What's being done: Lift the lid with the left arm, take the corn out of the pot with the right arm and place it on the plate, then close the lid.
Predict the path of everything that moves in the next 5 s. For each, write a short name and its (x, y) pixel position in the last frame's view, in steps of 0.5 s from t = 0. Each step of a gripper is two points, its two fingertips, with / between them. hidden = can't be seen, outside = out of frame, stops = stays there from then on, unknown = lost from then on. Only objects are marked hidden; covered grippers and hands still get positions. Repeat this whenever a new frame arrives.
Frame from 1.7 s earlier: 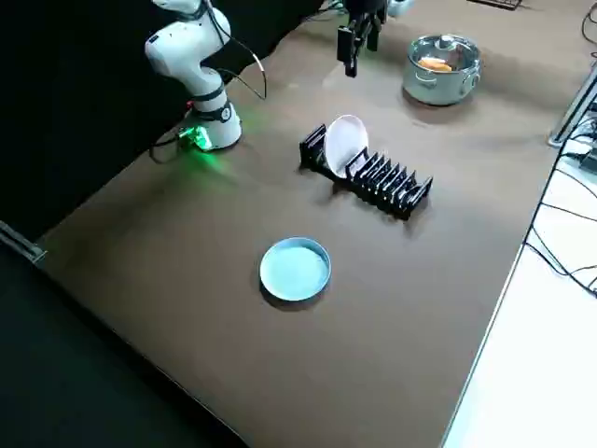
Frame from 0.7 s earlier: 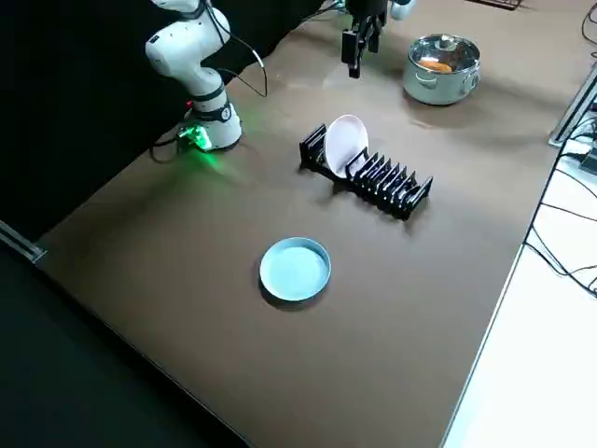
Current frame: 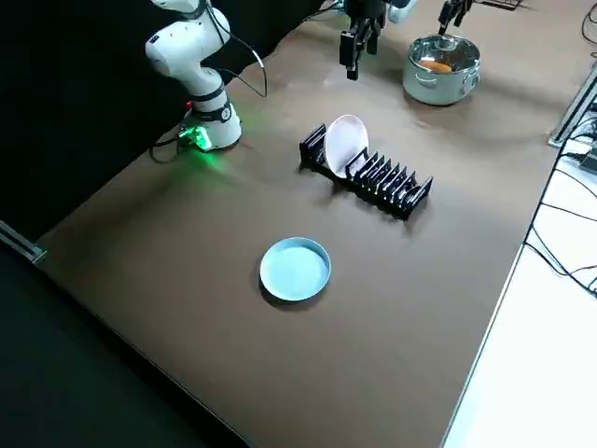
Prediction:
left gripper: (353, 79)/(371, 54) (354, 77)/(373, 52) (356, 76)/(374, 50) (356, 76)/(374, 50) (357, 75)/(375, 50) (361, 73)/(378, 48) (386, 63)/(402, 39) (411, 52)/(427, 30) (425, 50)/(440, 31) (429, 56)/(443, 39) (430, 64)/(443, 49)
right gripper: (441, 34)/(457, 26) (442, 40)/(456, 33) (442, 47)/(455, 39) (441, 47)/(452, 40) (441, 47)/(450, 40) (441, 47)/(450, 40) outside outside outside outside outside

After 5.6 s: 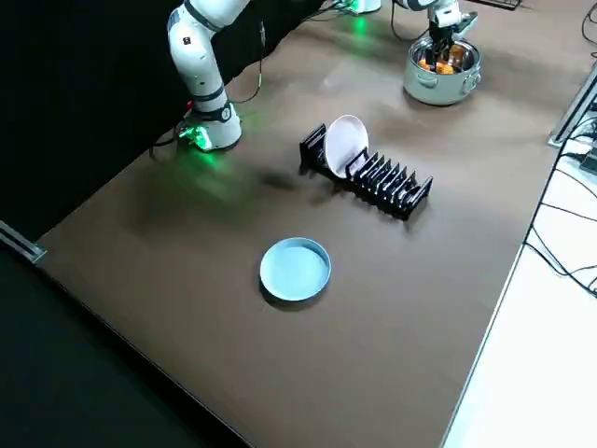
glass pot lid: hidden hidden hidden hidden hidden (472, 31) (450, 44) (446, 48) (445, 52) stops
orange corn cob: (436, 67) (436, 66) (436, 64) (438, 63) (442, 63) (435, 77) (385, 148) (351, 194) (320, 237) (303, 261) (301, 263)
left gripper: (432, 74)/(443, 61) (433, 73)/(442, 61) (433, 71)/(440, 61) (435, 71)/(442, 60) (438, 72)/(446, 59) (430, 87)/(438, 73) (377, 156)/(387, 143) (344, 203)/(354, 190) (314, 246)/(323, 233) (296, 271)/(307, 257) (294, 274)/(307, 257)
right gripper: outside outside outside outside outside (471, 24)/(475, 18) (448, 37)/(451, 31) (445, 43)/(448, 35) (445, 46)/(448, 38) (445, 49)/(448, 40) outside

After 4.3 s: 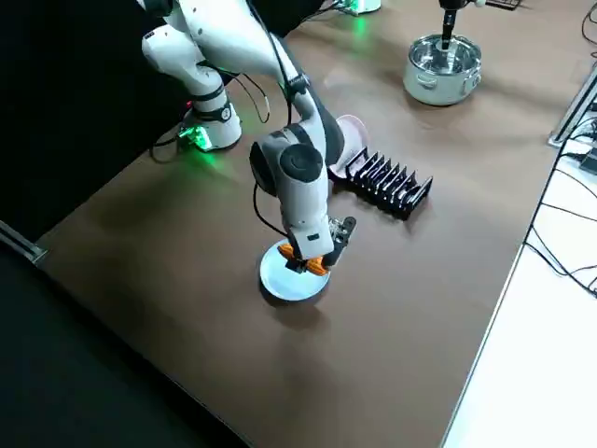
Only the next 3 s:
left gripper: (298, 270)/(307, 257) (295, 273)/(307, 257) (293, 276)/(308, 257) (299, 264)/(315, 243) (322, 221)/(338, 197) (344, 178)/(361, 152) (358, 152)/(375, 125)

